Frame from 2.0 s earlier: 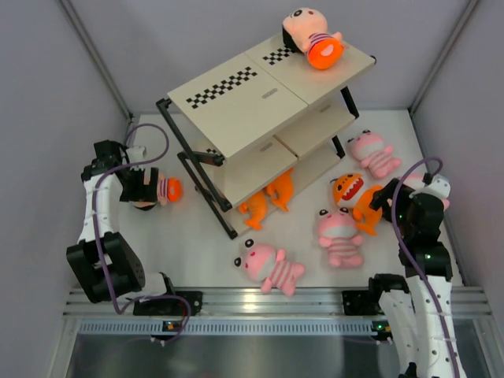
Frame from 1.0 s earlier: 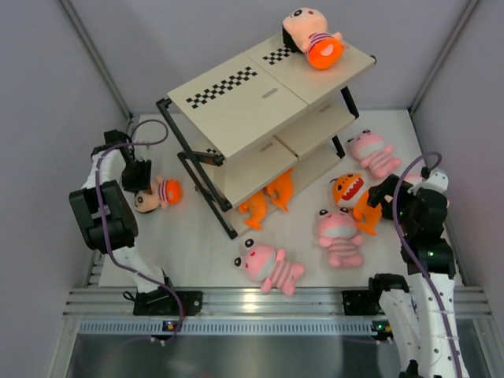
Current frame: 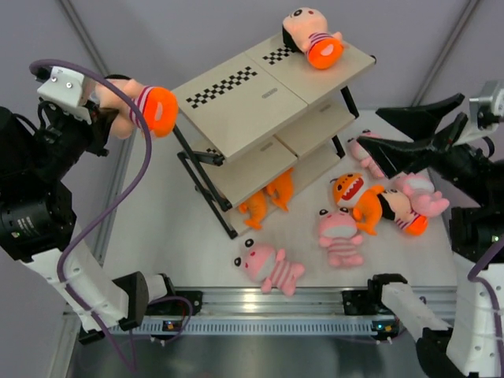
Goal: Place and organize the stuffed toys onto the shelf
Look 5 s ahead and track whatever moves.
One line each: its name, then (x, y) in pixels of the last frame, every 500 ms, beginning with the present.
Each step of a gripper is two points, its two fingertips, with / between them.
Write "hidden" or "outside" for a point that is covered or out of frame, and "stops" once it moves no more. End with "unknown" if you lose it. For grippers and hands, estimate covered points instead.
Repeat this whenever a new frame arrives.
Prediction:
boy doll with orange shorts: (132, 107) (148, 114) (153, 118) (179, 111) (259, 67) (252, 66) (254, 65) stops
boy doll with orange shorts: (400, 210) (400, 210) (400, 210) (400, 210) (400, 210) (400, 210) (400, 210) (400, 210) (399, 210) (398, 207) (408, 169)
robot's left gripper: (113, 106)/(114, 107) (132, 114)/(133, 114) (135, 118)/(136, 118) (115, 113)/(149, 126) (110, 118)/(146, 130) (111, 122)/(147, 134) (113, 125)/(148, 137) (116, 129)/(149, 140) (117, 130)/(150, 142) stops
robot's right gripper: (358, 133)/(375, 108) (207, 117)/(222, 85) (169, 119)/(180, 100) (185, 108)/(186, 108) (284, 70)/(285, 70) (282, 77)/(286, 79) (325, 86)/(351, 90) (424, 182)/(439, 205) (428, 215)/(434, 233) (414, 216)/(419, 229) (423, 190)/(423, 191)

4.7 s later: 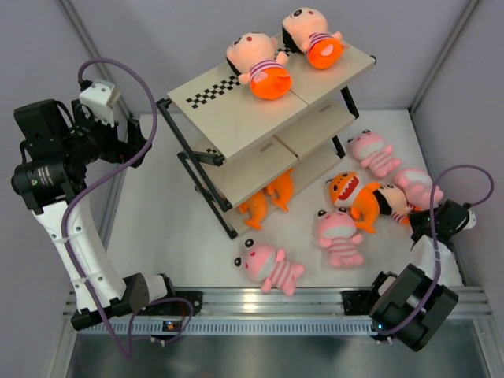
boy doll with orange shorts: (258, 65) (258, 65) (258, 65) (258, 65) (258, 65) (258, 65) (258, 65) (257, 65) (257, 65) (257, 65) (270, 60)
boy doll with orange shorts: (395, 205) (419, 137) (434, 85) (430, 32) (363, 20) (263, 46) (224, 74) (213, 91) (214, 96) stops
orange shark plush: (354, 198) (368, 200) (367, 205) (362, 208) stops
pink striped frog plush: (417, 188) (421, 198) (424, 203) stops
robot's left gripper: (117, 131)/(150, 143) (120, 135)/(152, 146) (124, 136)/(155, 147) (126, 135)/(157, 146) (123, 134)/(154, 145) (125, 134)/(156, 145) (128, 135)/(158, 147) (130, 138)/(159, 149) (130, 141)/(159, 152) stops
robot's right gripper: (413, 214)/(413, 215) (442, 153)/(443, 154) (477, 92)/(477, 92) outside (379, 10)/(380, 11) (302, 38)/(303, 39) (244, 76)/(246, 77) (228, 92)/(249, 95) (238, 105)/(275, 93) (268, 61)/(284, 47) (271, 86)/(286, 77)

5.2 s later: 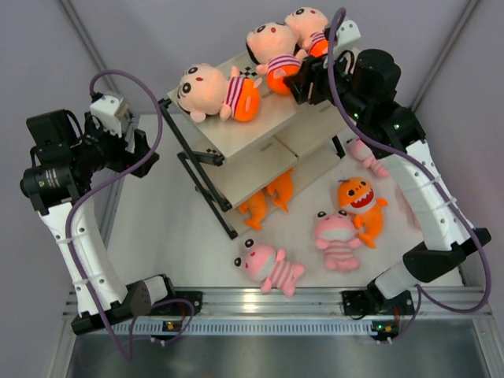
orange shark plush: (361, 209) (361, 209) (361, 209) (361, 209) (361, 209) (361, 209) (361, 209) (361, 209) (361, 209) (363, 207) (385, 180)
robot's left gripper: (128, 143)/(158, 155) (129, 144)/(158, 156) (129, 144)/(158, 156) (130, 146)/(159, 157) (130, 147)/(159, 159) (131, 149)/(160, 160) (131, 149)/(160, 161) (132, 154)/(160, 165) (132, 171)/(160, 180) (133, 178)/(160, 186) (134, 183)/(160, 190)
robot's right gripper: (285, 79)/(302, 72) (281, 77)/(303, 61) (240, 85)/(254, 71) (236, 99)/(237, 97) (244, 97)/(245, 98) (241, 94)/(250, 97) (256, 85)/(274, 87) (352, 118)/(374, 124) (380, 210)/(394, 224) (373, 228)/(378, 233) (395, 191)/(395, 191)

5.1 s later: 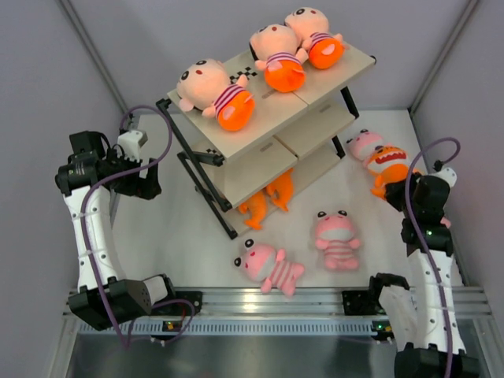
boy doll with orange shorts: (279, 57) (279, 57) (279, 57) (279, 57) (279, 57) (279, 57) (279, 57) (278, 57) (271, 53) stops
boy doll with orange shorts: (314, 37) (314, 37) (314, 37) (314, 37) (314, 37) (314, 37) (314, 37) (314, 37) (307, 34) stops
orange shark plush: (391, 172) (328, 164) (312, 157) (303, 157) (300, 157) (300, 157) (300, 157) (300, 156) (296, 153) stops
pink striped frog plush: (337, 240) (337, 240) (337, 240) (337, 240) (337, 240) (337, 240) (335, 232) (311, 145) (287, 126) (282, 122) (283, 122)
robot's right gripper: (389, 185)/(389, 185) (332, 174)/(333, 174) (318, 164)/(318, 164) (309, 163)/(315, 166) (339, 169)/(359, 180) (341, 242)/(359, 256) (342, 245)/(342, 245) (320, 156)/(320, 156) (298, 128)/(305, 128) (296, 129)/(313, 130) (305, 132)/(322, 135)

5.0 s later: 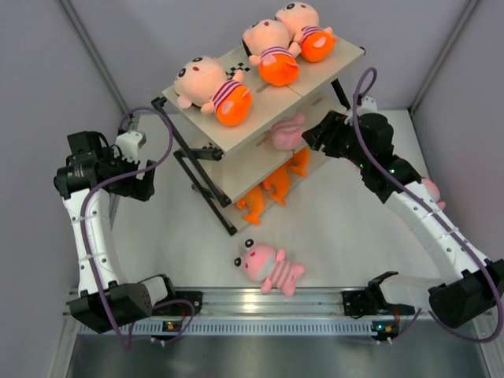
pink striped frog plush: (283, 122) (282, 122) (296, 110) (307, 99) stops
pink striped frog plush: (374, 153) (374, 153) (374, 153) (374, 153) (374, 153) (374, 153) (374, 153) (368, 153) (352, 153) (299, 149) (281, 138)
robot's left gripper: (125, 182)/(153, 191) (125, 182)/(153, 191) (123, 183)/(151, 191) (118, 185)/(147, 193) (117, 185)/(147, 193) (118, 185)/(147, 193) (118, 185)/(147, 193) (118, 185)/(147, 193) (122, 184)/(150, 192) (127, 191)/(153, 198) (131, 199)/(157, 206)
robot's right gripper: (304, 134)/(320, 138) (296, 134)/(304, 136) (319, 112)/(319, 112) (326, 107)/(327, 107) (329, 101)/(341, 102) (404, 134)/(414, 147) (388, 163)/(395, 175) (389, 165)/(389, 166) (382, 156)/(382, 156) (331, 159)/(331, 159) (297, 142)/(297, 142)

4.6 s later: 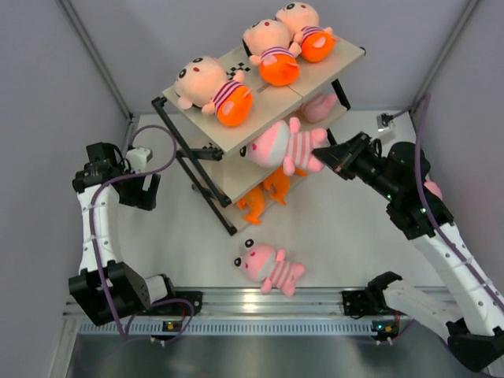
pink striped frog plush: (283, 146) (280, 134) (277, 126) (277, 124) (279, 122) stops
pink striped frog plush: (423, 204) (423, 204) (423, 204) (423, 204) (423, 204) (423, 204) (423, 204) (421, 202) (422, 197) (382, 188) (326, 174)
robot's right gripper: (315, 150)/(315, 151) (296, 139)/(296, 139) (296, 134)/(296, 134) (296, 133)/(296, 133) (302, 124)/(306, 137) (360, 144)/(376, 161) (433, 213)/(436, 238) (422, 219)/(423, 234) (427, 218)/(427, 219) (407, 189)/(407, 190) (347, 187)/(347, 187)

